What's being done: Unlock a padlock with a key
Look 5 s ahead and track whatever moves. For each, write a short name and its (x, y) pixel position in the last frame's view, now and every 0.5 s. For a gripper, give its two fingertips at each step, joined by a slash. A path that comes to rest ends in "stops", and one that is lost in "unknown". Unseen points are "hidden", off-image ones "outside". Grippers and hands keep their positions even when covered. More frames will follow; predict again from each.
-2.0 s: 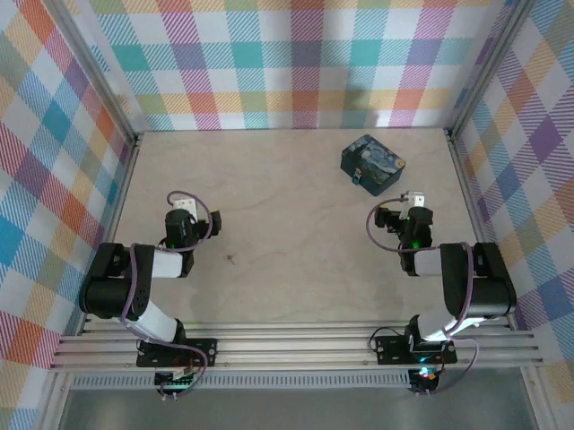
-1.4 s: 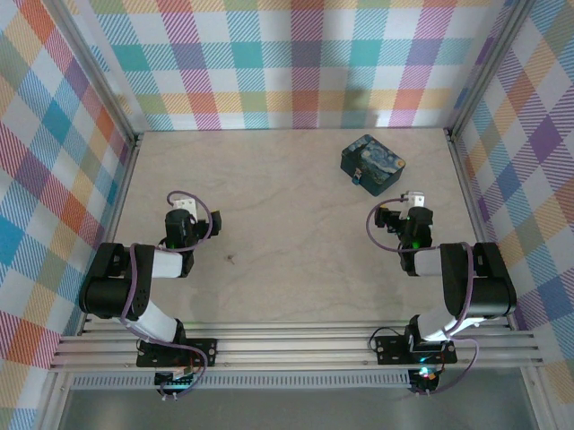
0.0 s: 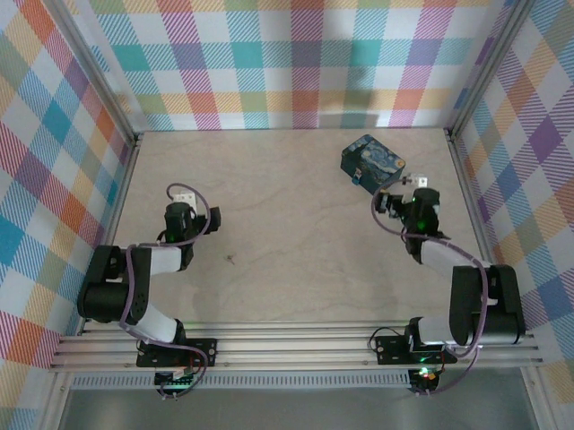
blue painted tin box: (372, 164) (372, 164) (372, 164) (353, 184) (343, 197) (338, 204) (334, 211) (317, 204) (297, 193) (290, 192) (285, 193)
small blue padlock: (356, 179) (356, 179) (356, 179) (336, 200) (327, 214) (326, 224) (325, 234) (316, 226) (305, 214) (296, 214) (287, 216)
robot's left gripper: (182, 210)/(212, 210) (190, 185)/(218, 179) (219, 207)/(243, 202) (224, 210)/(247, 204) (246, 203)/(265, 197) (285, 192)/(300, 189) (306, 202)/(316, 201) (294, 202)/(301, 201) (272, 205)/(280, 203) (265, 204)/(274, 202) (257, 197)/(270, 193)
robot's right gripper: (388, 189)/(419, 190) (369, 148)/(399, 153) (346, 158)/(370, 157) (331, 177)/(352, 173) (311, 207)/(331, 202) (332, 198)/(358, 202) (348, 214)/(366, 226) (336, 202)/(348, 209) (312, 175)/(323, 181) (305, 176)/(317, 182) (298, 182)/(314, 189)

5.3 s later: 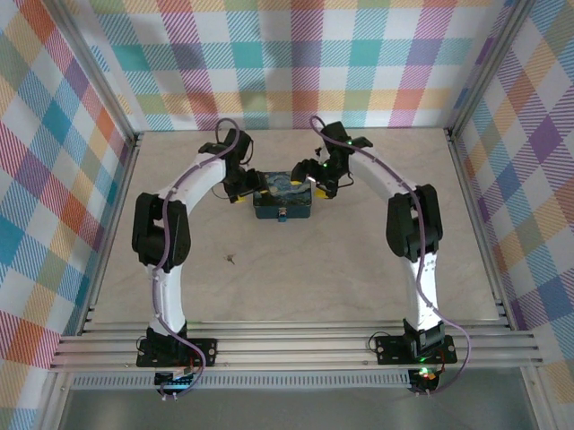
robot's left gripper: (244, 197)/(262, 191) (212, 228)/(229, 221) (217, 262)/(228, 257) (225, 259)/(234, 254) (226, 259)/(231, 257) (233, 252)/(233, 252) (227, 252)/(234, 249) (230, 260)/(237, 254) (233, 264)/(240, 257) (237, 259)/(237, 259) (237, 248)/(241, 246)
robot's right gripper: (296, 180)/(317, 189) (306, 191)/(327, 201) (299, 213)/(320, 222) (295, 212)/(316, 221) (293, 213)/(315, 222) (291, 215)/(312, 225) (290, 215)/(310, 226) (290, 217)/(310, 227) (291, 219)/(311, 229) (291, 219)/(311, 229) (297, 217)/(316, 228)

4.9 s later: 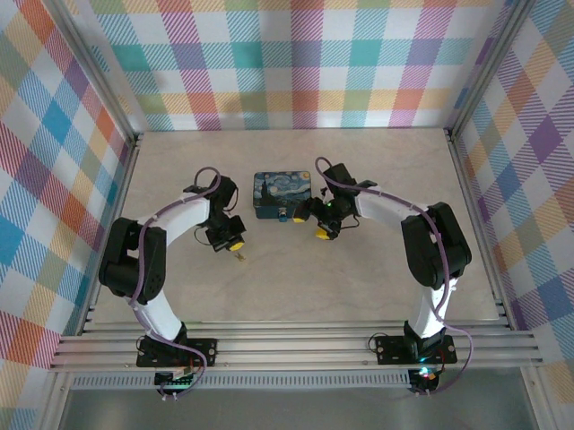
small metal keys on a ring: (239, 257) (239, 257) (237, 254) (235, 250) (232, 246) (232, 246) (231, 247) (231, 248) (231, 249) hidden hidden
robot's left gripper: (240, 246)/(240, 246) (237, 260)/(245, 256) (237, 264)/(243, 261) (237, 263)/(237, 263) (244, 233)/(245, 233) (225, 237)/(236, 236) (227, 249)/(237, 247) (228, 251)/(235, 249) (233, 247)/(233, 247) (233, 237)/(233, 237) (245, 206)/(245, 206)
robot's right gripper: (297, 217)/(316, 229) (292, 218)/(311, 228) (290, 219)/(309, 228) (291, 219)/(310, 228) (302, 210)/(319, 221) (303, 206)/(319, 217) (287, 216)/(305, 224) (287, 218)/(305, 225) (287, 218)/(305, 226) (287, 216)/(305, 224) (302, 192)/(314, 202)

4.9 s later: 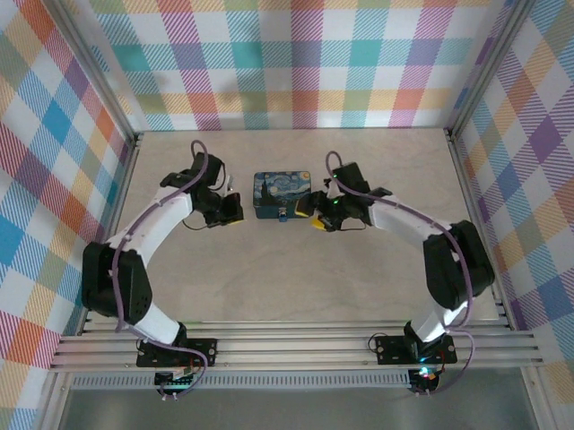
small metal keys on a ring: hidden hidden hidden (267, 183) (268, 186) (269, 187) (269, 187) (270, 187) (270, 186) (273, 182) (293, 179)
robot's left gripper: (241, 218)/(241, 218) (255, 180)/(255, 180) (262, 175)/(262, 174) (262, 173)/(262, 173) (265, 181)/(265, 181) (267, 187)/(267, 186) (267, 190)/(267, 190) (268, 190)/(268, 190) (269, 190)/(269, 190) (272, 186)/(272, 186) (258, 194)/(265, 193)
robot's right gripper: (299, 207)/(312, 216) (290, 170)/(299, 179) (265, 170)/(274, 174) (265, 171)/(272, 174) (268, 176)/(269, 176) (275, 181)/(275, 181) (282, 179)/(291, 177) (274, 180)/(280, 179) (271, 178)/(275, 178) (279, 172)/(279, 172) (299, 169)/(300, 169)

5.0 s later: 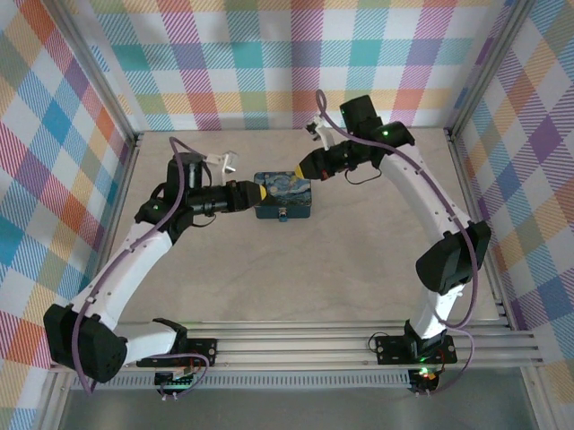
small metal keys on a ring: (294, 179) (297, 194) (297, 197) (296, 199) (297, 199) (303, 196) (305, 196) (298, 206) (290, 218) (281, 230) (255, 250)
robot's left gripper: (257, 192)/(265, 192) (270, 182)/(279, 185) (285, 189)/(292, 193) (293, 192)/(296, 195) (291, 193)/(295, 195) (296, 192)/(300, 193) (301, 196)/(304, 197) (302, 197)/(303, 198) (302, 199)/(302, 199) (282, 225)/(282, 225) (251, 251)/(251, 251)
robot's right gripper: (299, 169)/(300, 169) (300, 187)/(300, 187) (302, 187)/(302, 187) (299, 189)/(299, 189) (309, 184)/(309, 184) (309, 186)/(310, 186) (309, 186)/(309, 185) (309, 187)/(309, 187) (308, 189)/(308, 188) (310, 196)/(317, 197) (296, 234)/(310, 233)

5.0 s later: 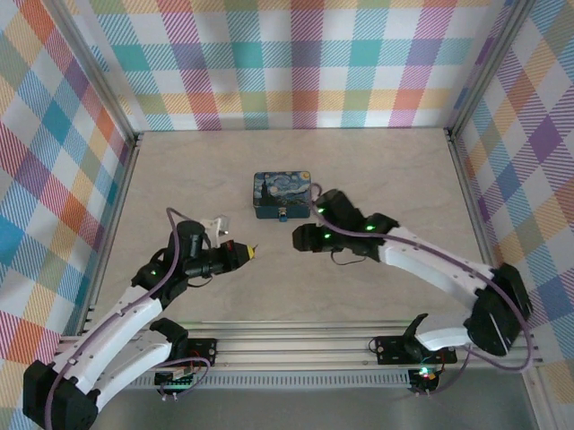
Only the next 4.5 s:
blue painted tin box: (283, 194) (283, 194) (283, 194) (283, 194) (282, 194) (282, 193) (282, 192) (293, 200) (305, 208) (317, 217)
small metal keys on a ring: (255, 250) (256, 262) (257, 264) (256, 263) (254, 262) (252, 261) (250, 260) (257, 258) (263, 256) (270, 254)
robot's left gripper: (252, 251)/(252, 251) (253, 262)/(253, 262) (254, 265)/(254, 265) (253, 265)/(253, 265) (252, 264)/(252, 264) (250, 261)/(250, 261) (247, 261)/(247, 261) (247, 264)/(247, 264) (251, 266)/(251, 266) (268, 254)/(268, 254)
robot's right gripper: (297, 233)/(310, 232) (276, 224)/(294, 223) (263, 214)/(280, 214) (266, 218)/(282, 218) (276, 219)/(292, 219) (278, 214)/(293, 213) (275, 208)/(288, 207) (278, 213)/(288, 212) (293, 211)/(298, 210) (319, 238)/(325, 239)

